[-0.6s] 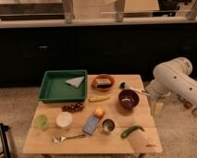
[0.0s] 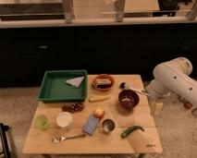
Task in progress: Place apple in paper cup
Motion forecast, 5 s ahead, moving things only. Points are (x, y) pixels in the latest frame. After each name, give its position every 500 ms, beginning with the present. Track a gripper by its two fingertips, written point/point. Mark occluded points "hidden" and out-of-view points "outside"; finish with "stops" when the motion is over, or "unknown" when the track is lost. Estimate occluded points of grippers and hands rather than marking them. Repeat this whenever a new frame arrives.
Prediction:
robot's right gripper: (154, 115)/(148, 92) (154, 115)/(148, 92) (154, 115)/(148, 93) (149, 118)/(140, 96) (142, 120)/(131, 98) (139, 120)/(127, 99) (135, 120)/(121, 100) (130, 119)/(117, 100) (126, 119)/(112, 100) (123, 117)/(107, 99) (119, 115)/(104, 98)

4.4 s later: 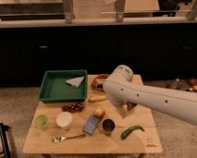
robot's right gripper: (123, 117)/(108, 99) (120, 116)/(104, 99) (117, 114)/(101, 98) (113, 112)/(97, 97) (110, 111)/(94, 97) (109, 112)/(93, 97) (107, 112)/(91, 98) (108, 114)/(92, 100) (109, 117)/(94, 103) (110, 118)/(94, 104) (110, 120)/(95, 105)

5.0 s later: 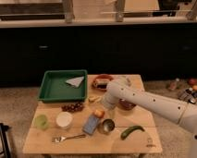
red-yellow apple: (99, 113) (97, 113) (96, 112) (95, 112) (93, 111) (92, 111) (91, 110) (89, 110) (88, 109) (87, 108) (85, 108)
robot's right gripper: (110, 120)/(95, 105) (110, 121)/(95, 106) (111, 121)/(95, 107) (111, 122)/(96, 108) (108, 120)/(98, 111) (105, 116)/(101, 112) (102, 114)/(101, 113) (100, 112)/(99, 111) (98, 111)/(95, 109) (92, 108)/(90, 108) (87, 107)/(86, 106)

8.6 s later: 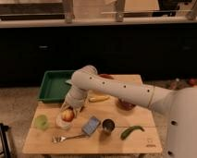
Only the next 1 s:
red-yellow apple: (67, 115) (66, 113) (63, 113)
robot's right gripper: (70, 117)/(65, 114) (66, 114)/(65, 114) (64, 114)/(62, 113)

